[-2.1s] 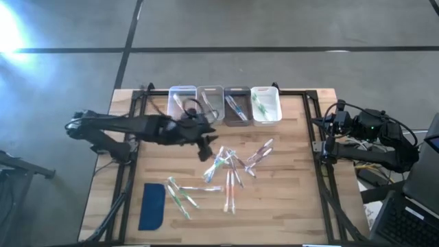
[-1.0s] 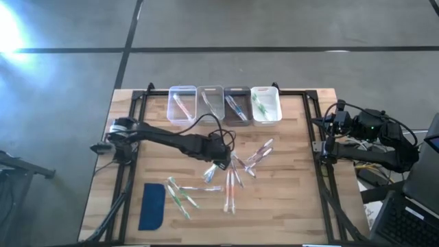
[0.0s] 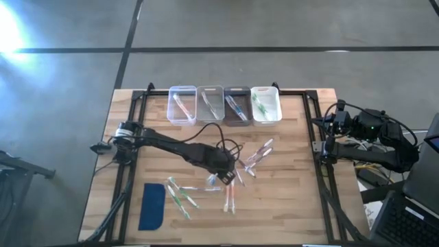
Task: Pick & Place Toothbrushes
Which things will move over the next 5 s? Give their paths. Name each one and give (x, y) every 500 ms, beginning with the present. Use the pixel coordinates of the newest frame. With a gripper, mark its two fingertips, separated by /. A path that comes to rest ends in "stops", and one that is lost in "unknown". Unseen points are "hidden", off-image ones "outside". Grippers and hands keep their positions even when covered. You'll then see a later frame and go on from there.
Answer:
blue wrapped toothbrush: (216, 165) (217, 166) (218, 166) (219, 166) (219, 162) (226, 155) (238, 145) (250, 137) (257, 133) (258, 116) (257, 96)
robot's left gripper: (221, 167)/(226, 172) (214, 164)/(220, 168) (214, 159)/(220, 162) (214, 160)/(219, 163) (217, 161)/(217, 162) (221, 152)/(222, 153) (240, 144)/(240, 145) (255, 138)/(256, 139) (260, 132)/(260, 133) (261, 115)/(261, 117) (260, 96)/(261, 98)
robot's right gripper: (310, 120)/(310, 120) (310, 120)/(310, 120) (310, 120)/(310, 120) (310, 120)/(310, 120) (310, 120)/(310, 120) (310, 120)/(310, 120) (310, 120)/(310, 120) (310, 120)/(310, 120) (314, 101)/(314, 101) (286, 112)/(286, 112) (273, 109)/(271, 102)

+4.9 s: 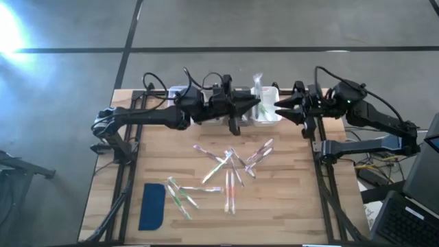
blue wrapped toothbrush: (257, 97) (257, 94) (257, 91) (257, 88) (257, 84) (257, 82) (258, 77) (254, 75) (250, 75) (243, 78) (237, 84)
robot's left gripper: (260, 97)/(260, 98) (260, 93)/(260, 95) (259, 90)/(259, 92) (258, 88)/(259, 92) (239, 75)/(243, 89) (192, 72)/(201, 84) (160, 83)/(171, 91) (184, 97)/(192, 108) (186, 106)/(192, 117) (184, 112)/(188, 124) (165, 112)/(169, 123)
robot's right gripper: (276, 110)/(275, 104) (257, 106)/(256, 96) (253, 105)/(253, 100) (254, 103)/(254, 103) (255, 102)/(255, 102) (255, 102)/(255, 101) (255, 96)/(255, 96) (252, 91)/(253, 90) (250, 89)/(250, 89) (246, 90)/(247, 90) (243, 94)/(243, 94)

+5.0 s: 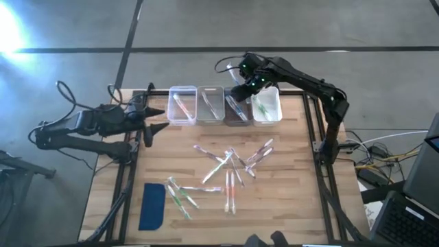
blue wrapped toothbrush: (237, 84) (237, 91) (237, 98) (237, 102) (237, 105) (237, 106) stops
robot's left gripper: (165, 112)/(169, 123) (160, 114)/(164, 125) (162, 117)/(167, 128) (165, 124)/(169, 134) (166, 133)/(170, 143) (164, 140)/(168, 149) stops
robot's right gripper: (243, 94)/(243, 94) (245, 102)/(245, 102) (242, 106)/(242, 106) (241, 109)/(242, 109) (242, 111)/(242, 111) (241, 113)/(241, 113) (242, 117)/(242, 116) (237, 114)/(241, 112) (237, 103)/(242, 99) (236, 96)/(240, 93) (238, 101)/(243, 98)

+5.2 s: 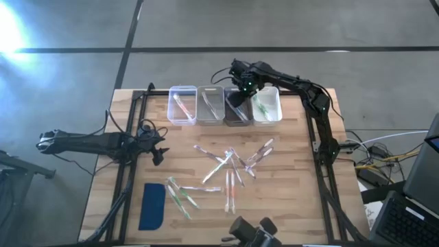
robot's left gripper: (163, 141)/(168, 150) (163, 141)/(168, 150) (163, 140)/(168, 150) (163, 140)/(168, 150) (163, 140)/(167, 149) (165, 139)/(170, 148) (166, 137)/(172, 145) (174, 134)/(179, 140) (174, 113)/(180, 122) (184, 115)/(189, 126) (197, 131)/(201, 142)
robot's right gripper: (238, 101)/(243, 98) (236, 99)/(242, 96) (237, 94)/(242, 91) (245, 84)/(245, 84) (275, 92)/(275, 92) (302, 104)/(302, 104) (306, 113)/(306, 113) (301, 120)/(301, 120) (297, 128)/(297, 128) (296, 132)/(296, 132) (296, 132)/(296, 132)

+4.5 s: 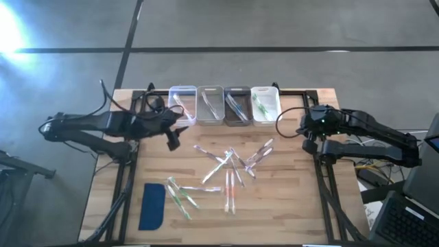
robot's left gripper: (184, 115)/(189, 126) (197, 131)/(201, 142) (212, 141)/(215, 151) (228, 133)/(236, 134) (214, 142)/(220, 140) (214, 150)/(219, 147) (210, 155)/(218, 151) (208, 158)/(216, 153) (206, 158)/(213, 153) (204, 153)/(210, 149) (201, 153)/(204, 151)

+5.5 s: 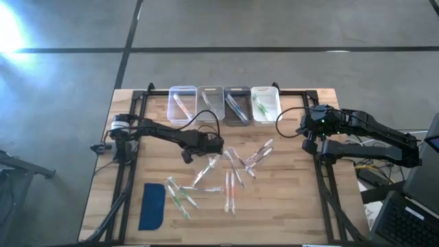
purple wrapped toothbrush: (208, 150) (212, 146) (222, 135) (228, 123) (221, 109) (215, 98) (211, 99) (208, 101) (207, 103) stops
green wrapped toothbrush: (206, 170) (205, 167) (207, 164) (208, 161) stops
robot's left gripper: (201, 150)/(202, 150) (212, 138)/(212, 138) (224, 135)/(224, 135) (231, 116)/(231, 116) (225, 97)/(225, 97) (213, 91)/(213, 91) (208, 97)/(208, 97) (205, 97)/(205, 97) (205, 99)/(205, 99) (204, 99)/(208, 97) (208, 100)/(213, 97)

